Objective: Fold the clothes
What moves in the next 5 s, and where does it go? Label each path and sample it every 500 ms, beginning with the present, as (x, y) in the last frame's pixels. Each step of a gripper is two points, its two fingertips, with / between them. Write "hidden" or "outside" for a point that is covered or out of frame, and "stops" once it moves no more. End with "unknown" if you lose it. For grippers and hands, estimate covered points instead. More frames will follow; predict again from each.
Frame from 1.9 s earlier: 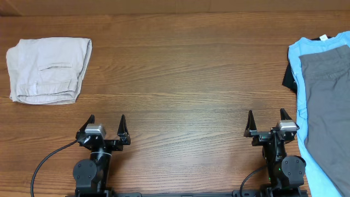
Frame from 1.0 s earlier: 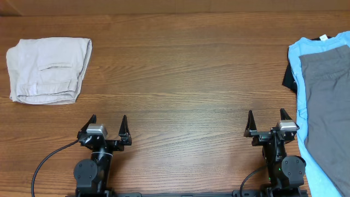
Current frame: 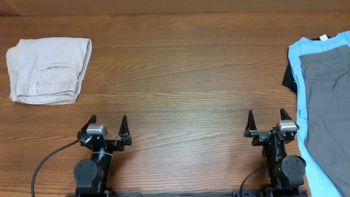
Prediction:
robot's right gripper: (249, 112)/(279, 110) (249, 112)/(280, 110) (249, 112)/(279, 110) (249, 112)/(280, 110) (249, 112)/(280, 110) (249, 112)/(280, 110) (246, 112)/(275, 108) (247, 115)/(274, 108) (271, 112)/(305, 105) (273, 47)/(310, 49) (293, 38)/(323, 47)

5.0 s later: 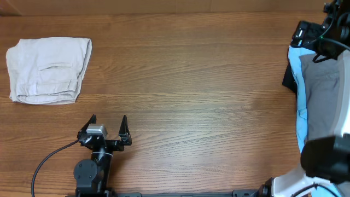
gray shorts: (331, 109) (331, 109) (331, 109) (331, 109) (331, 109) (331, 109) (331, 109) (331, 109) (331, 109) (326, 100) (278, 95)
robot's right gripper: (293, 38)/(323, 47) (320, 43)/(341, 51) (311, 55)/(329, 62) (297, 72)/(313, 78) (299, 74)/(314, 81) (303, 73)/(317, 81) (304, 73)/(318, 80) (305, 75)/(315, 80) (310, 77)/(310, 77) (321, 54)/(321, 54) (240, 55)/(240, 55)

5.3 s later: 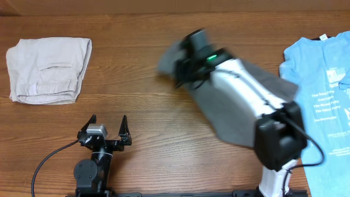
gray shorts: (232, 94) (214, 99) (199, 103) stops
robot's left gripper: (96, 116)/(124, 116) (96, 116)/(124, 116) (96, 116)/(124, 116) (96, 116)/(124, 116) (94, 115)/(122, 114) (99, 109)/(128, 114) (91, 70)/(124, 74) (108, 54)/(134, 53) (120, 73)/(142, 70) (125, 68)/(143, 67) (136, 67)/(146, 67)
robot's right gripper: (173, 78)/(174, 78) (139, 113)/(142, 112) (162, 73)/(187, 73) (209, 43)/(234, 52) (214, 42)/(238, 51) stops

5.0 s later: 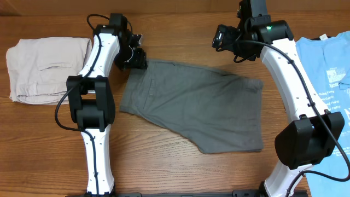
robot's left gripper: (136, 67)/(146, 67) (140, 63)/(141, 63) (139, 68)/(140, 68) (139, 69)/(140, 69) (139, 70)/(140, 70) (138, 70)/(141, 70) (138, 70)/(141, 70) (138, 70)/(141, 70) (139, 70)/(139, 70) (135, 76)/(135, 76) (144, 86)/(145, 86)
robot's right gripper: (214, 42)/(238, 51) (214, 42)/(238, 51) (214, 42)/(238, 51) (214, 42)/(238, 51) (242, 65)/(255, 70) (253, 67)/(262, 71) (247, 75)/(259, 79) (243, 75)/(254, 78) (247, 77)/(247, 78) (248, 97)/(248, 97) (246, 114)/(246, 114)

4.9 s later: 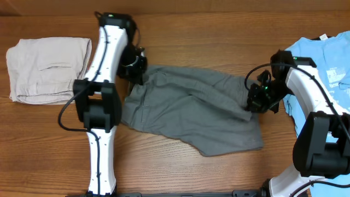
gray shorts: (195, 108) (196, 109) (195, 107) (193, 93) (192, 74) (190, 65) (186, 66) (188, 63) (191, 59) (188, 49) (189, 50)
robot's left gripper: (141, 85)/(142, 85) (153, 102)/(153, 102) (152, 106)/(152, 106) (150, 93)/(151, 93) (151, 65)/(152, 65) (150, 58)/(151, 58) (140, 69)/(142, 69) (140, 88)/(142, 88) (142, 74)/(143, 74) (142, 66)/(142, 66) (136, 67)/(136, 67)
robot's right gripper: (246, 111)/(246, 111) (244, 125)/(244, 125) (242, 123)/(242, 123) (240, 108)/(240, 108) (235, 83)/(235, 83) (235, 72)/(235, 72) (240, 79)/(240, 79) (240, 96)/(240, 96) (235, 89)/(236, 89) (235, 77)/(235, 77) (240, 80)/(240, 80)

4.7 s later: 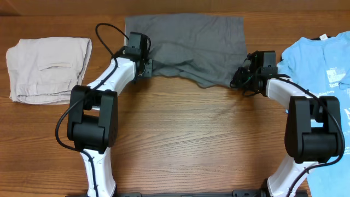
gray shorts: (188, 48) (189, 52) (188, 69) (186, 83) (186, 83) (186, 84) (186, 85) stops
robot's left gripper: (141, 70)/(141, 70) (131, 70)/(131, 70) (124, 93)/(128, 93) (113, 117)/(135, 116) (129, 97)/(134, 97) (137, 115)/(140, 115) (135, 127)/(139, 126) (134, 131)/(134, 131) (146, 95)/(146, 95) (147, 105)/(147, 105) (146, 109)/(146, 109)
robot's right gripper: (234, 78)/(235, 78) (246, 88)/(246, 88) (254, 116)/(254, 116) (249, 121)/(265, 130) (253, 121)/(253, 121) (244, 130)/(244, 130) (241, 144)/(241, 144) (244, 136)/(244, 136) (244, 92)/(244, 92) (243, 93)/(244, 93) (248, 99)/(248, 99)

